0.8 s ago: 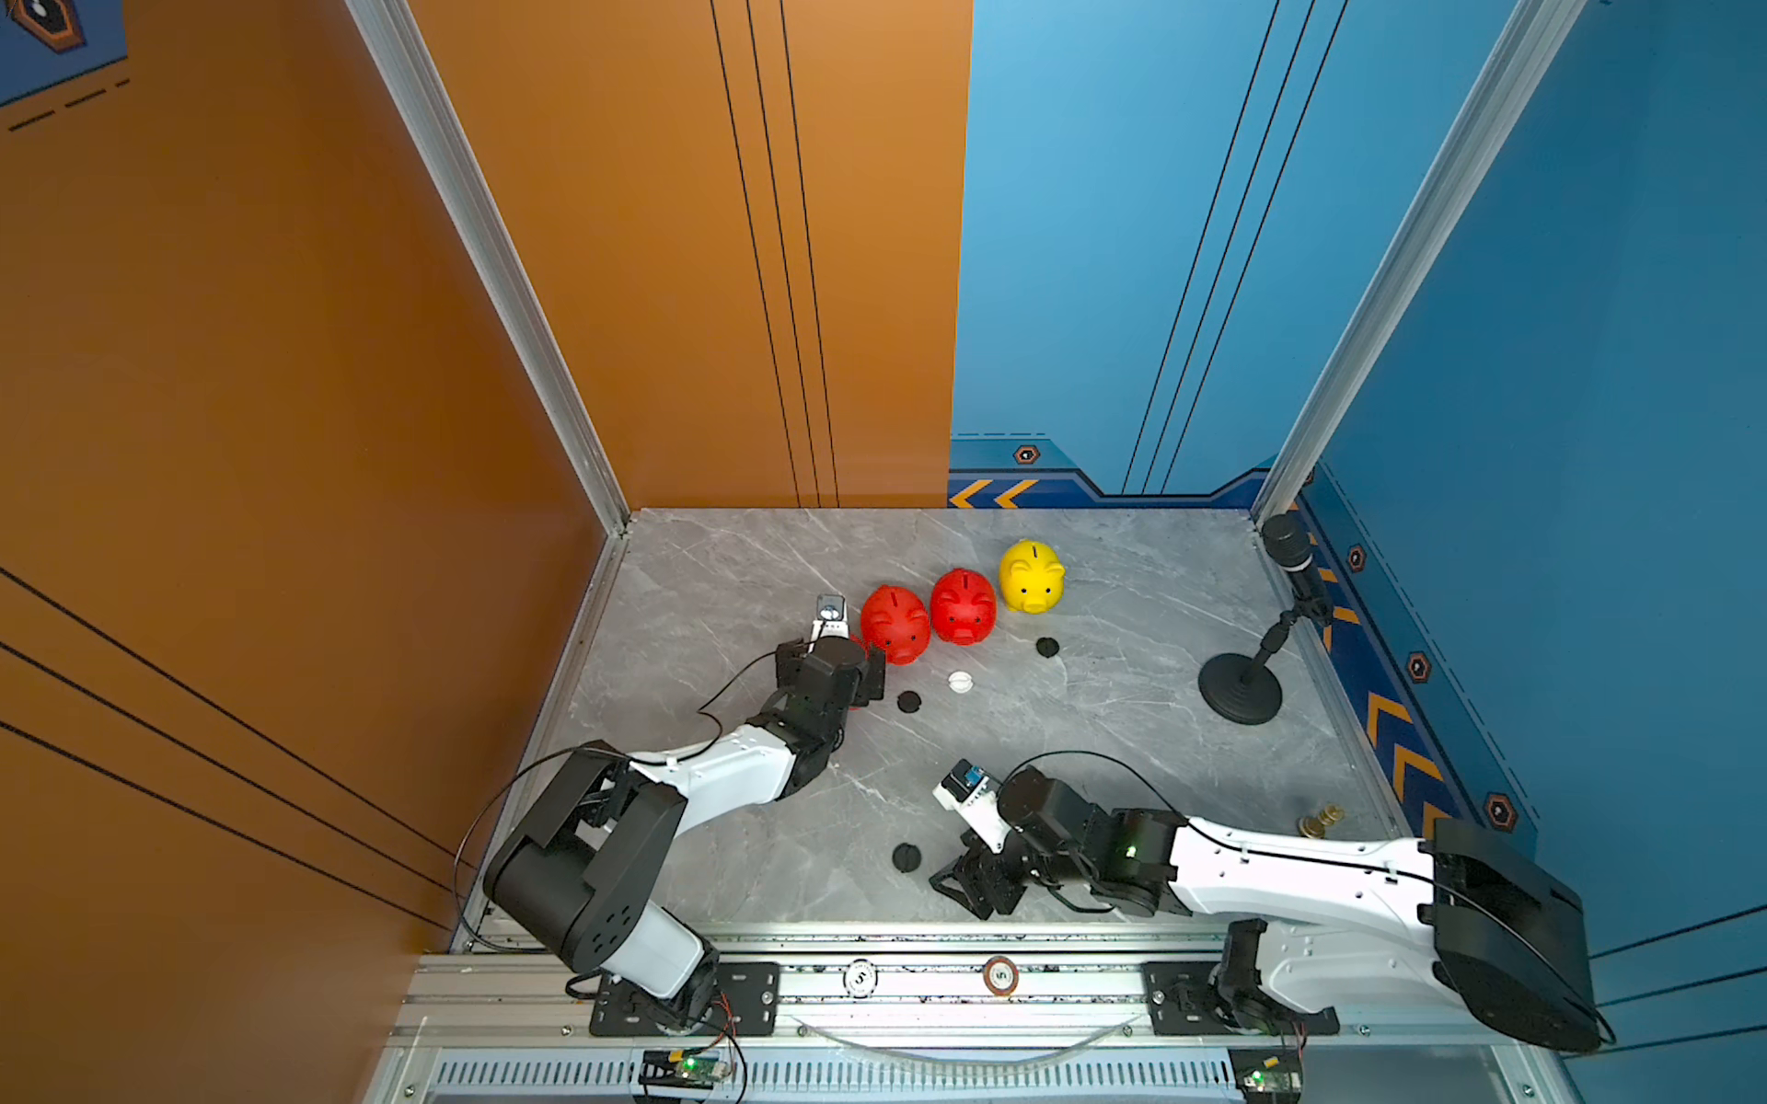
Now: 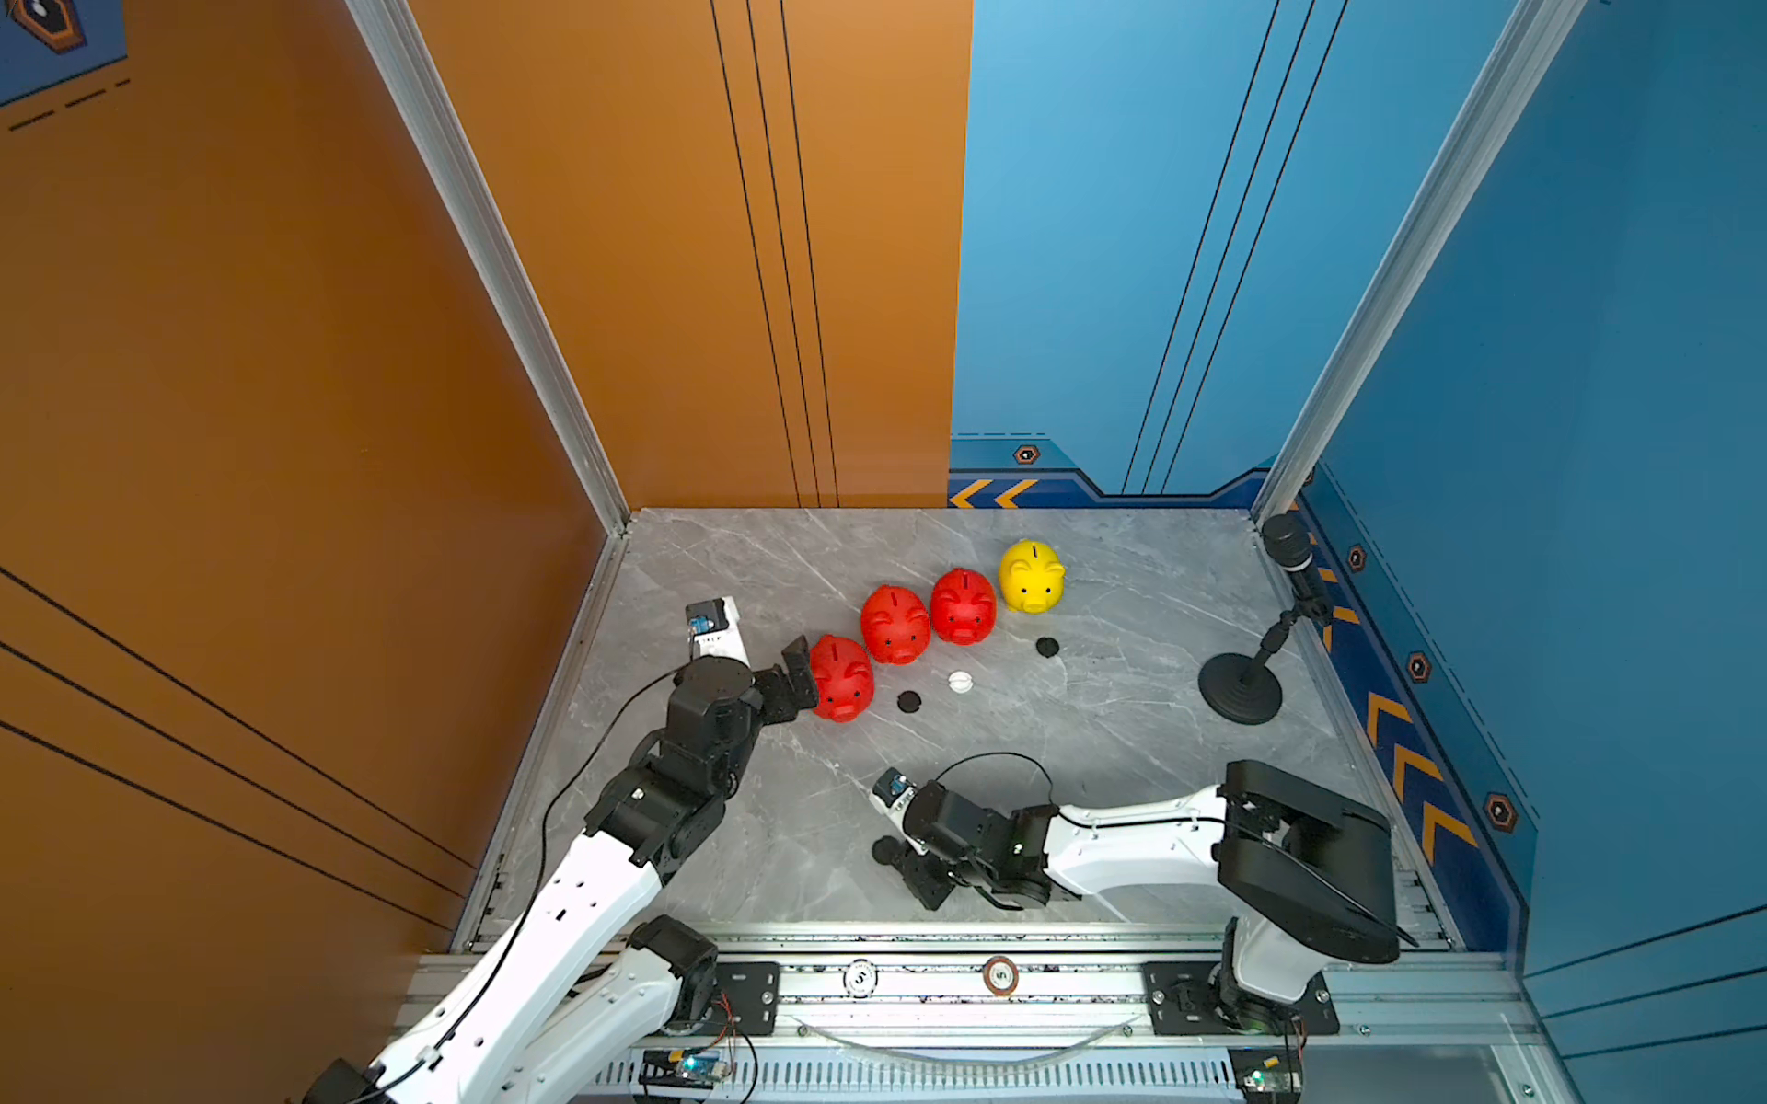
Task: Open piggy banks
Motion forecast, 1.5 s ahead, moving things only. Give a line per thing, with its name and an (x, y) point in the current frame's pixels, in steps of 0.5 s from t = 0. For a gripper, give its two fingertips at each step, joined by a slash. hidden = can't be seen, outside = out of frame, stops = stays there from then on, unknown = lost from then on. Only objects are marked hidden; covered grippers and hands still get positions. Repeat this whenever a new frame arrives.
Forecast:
black round plug: (886, 850) (848, 800) stops
robot's left gripper: (728, 654)/(802, 640) (706, 711)/(779, 693) (668, 732)/(742, 717) (659, 705)/(730, 692)
robot's right gripper: (895, 863)/(905, 851) (866, 794)/(893, 770) (978, 730)/(1033, 690) (1104, 678)/(1172, 662)

